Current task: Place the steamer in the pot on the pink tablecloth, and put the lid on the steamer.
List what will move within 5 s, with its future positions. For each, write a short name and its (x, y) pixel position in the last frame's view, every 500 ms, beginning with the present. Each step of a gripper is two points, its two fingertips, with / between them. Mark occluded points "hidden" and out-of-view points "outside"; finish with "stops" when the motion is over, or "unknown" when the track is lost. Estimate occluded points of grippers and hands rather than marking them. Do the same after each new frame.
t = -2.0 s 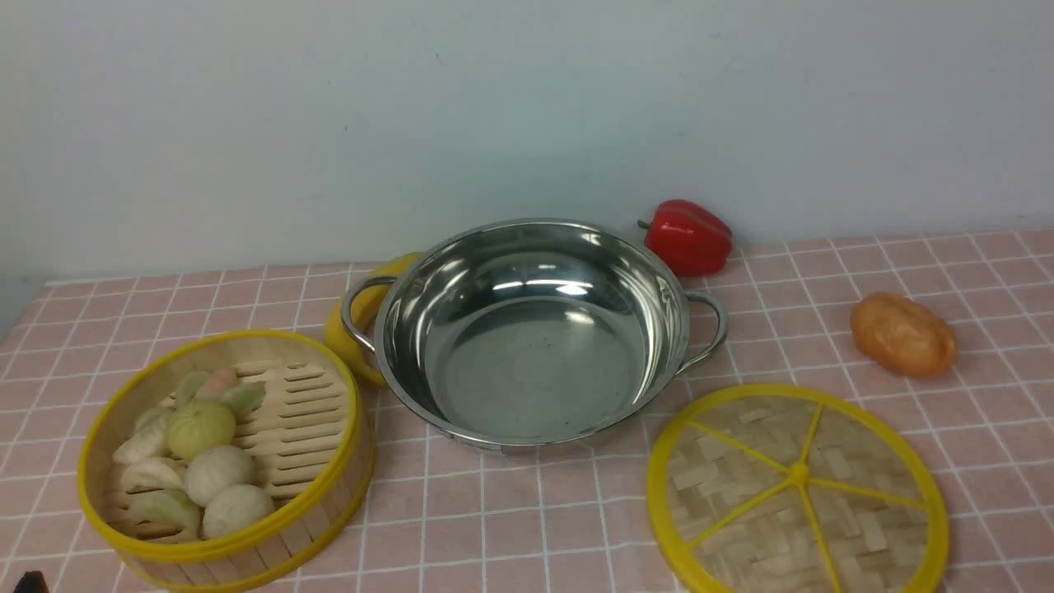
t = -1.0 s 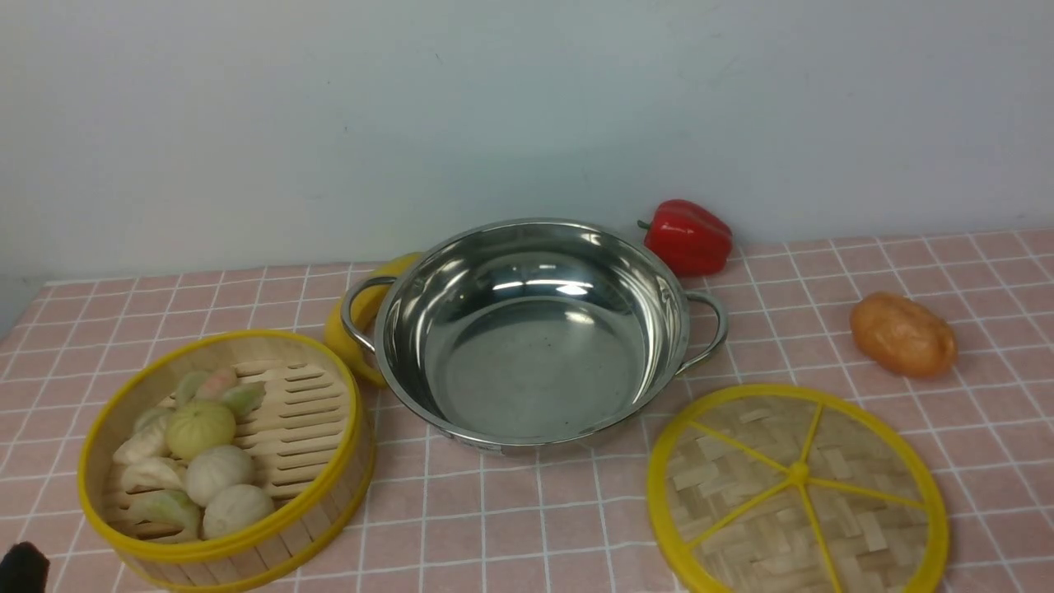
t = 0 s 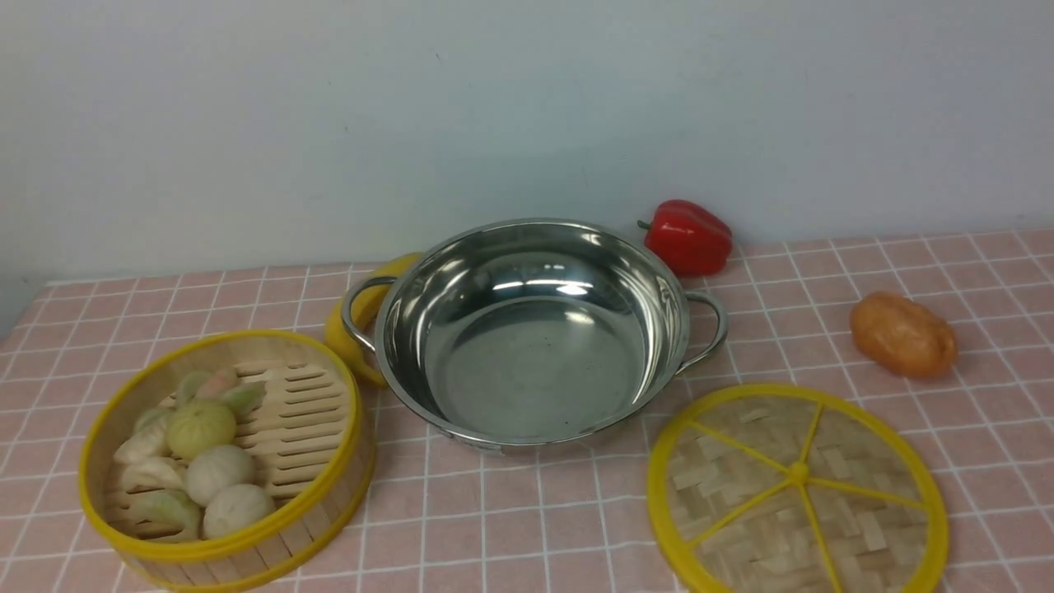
bamboo steamer basket with dumplings: (227, 460) (227, 460) (227, 460) (227, 460) (220, 460) (200, 460) (209, 318) (455, 258) (533, 305) (532, 327) (532, 329)
robot's left gripper: outside outside (18, 494)/(59, 479) (76, 449)/(108, 438) (50, 454)/(84, 445) (78, 479)/(86, 477) outside (359, 224)/(366, 224) (422, 269)/(429, 270) (426, 300)/(434, 301) (342, 179)/(398, 192)
robot's right gripper: outside outside (1029, 458)/outside (1008, 453)/(1046, 450) (1007, 447)/(1045, 444) (1006, 446)/(1043, 444) (1004, 456)/(1042, 454) (997, 465)/(1034, 464) (997, 485)/(1033, 484) (993, 488)/(1029, 486) (974, 473)/(1009, 473)

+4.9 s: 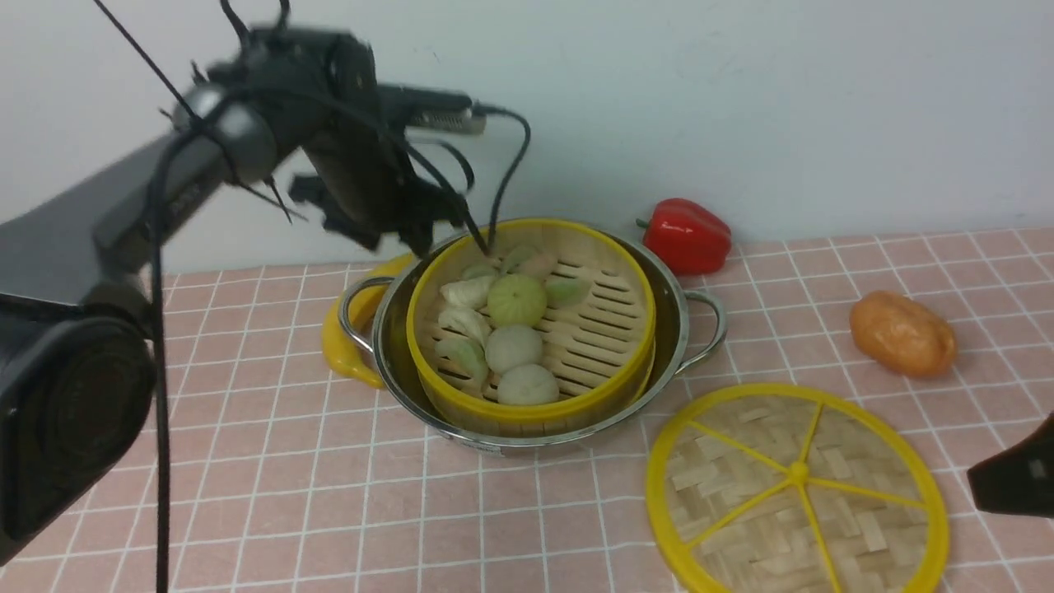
woven steamer lid with yellow rim: (799, 497) (799, 497) (799, 497) (799, 497) (800, 497) (757, 445) (649, 316) (576, 280) (546, 299) (539, 306) (535, 311)
robot's left gripper: (387, 248)/(429, 255) outside (94, 80)/(104, 82) (169, 474)/(169, 474) (160, 520)/(161, 520) stops
robot's right gripper: (986, 490)/(1022, 489) (750, 368)/(774, 366) (749, 417)/(780, 408) (791, 446)/(823, 436) (783, 471)/(813, 461) (820, 473)/(839, 465) (710, 246)/(731, 240) (566, 228)/(583, 223) (538, 276)/(554, 269) (531, 276)/(546, 269) (526, 272)/(541, 264)

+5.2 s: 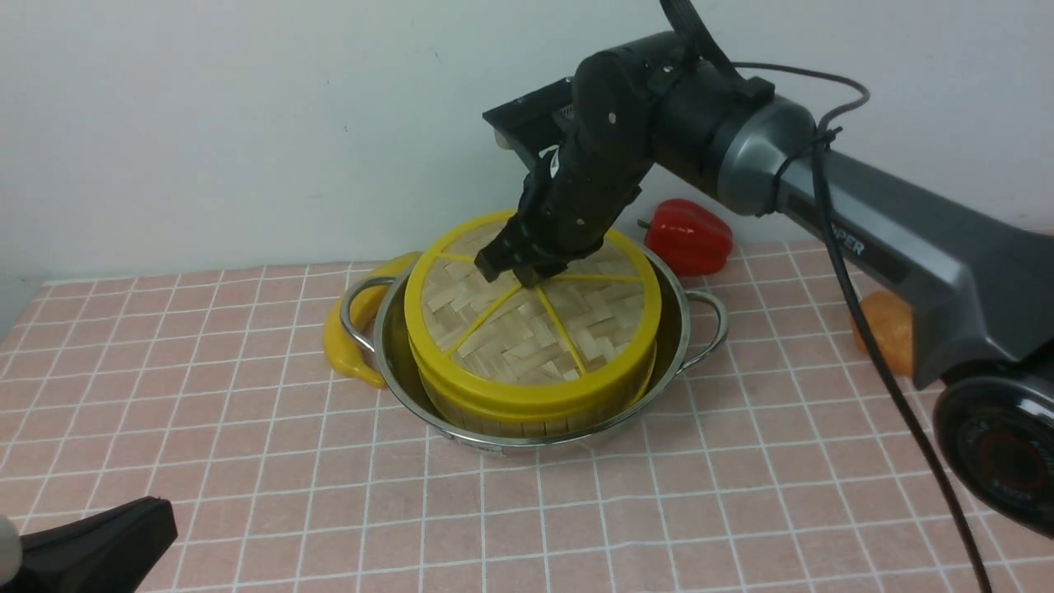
robot's left gripper: (160, 521)/(164, 522) (162, 524)/(165, 526) (160, 524)/(167, 526) (60, 379)/(71, 382) (41, 359)/(59, 364) (37, 358)/(60, 365) (34, 358)/(62, 365) (31, 357)/(65, 366) (29, 356)/(68, 367) outside outside/(44, 569)
robot's right gripper: (522, 274)/(537, 267) (516, 280)/(530, 273) (511, 282)/(546, 265) outside (869, 126)/(870, 125) (834, 347)/(835, 346) (1052, 304)/outside outside outside outside outside

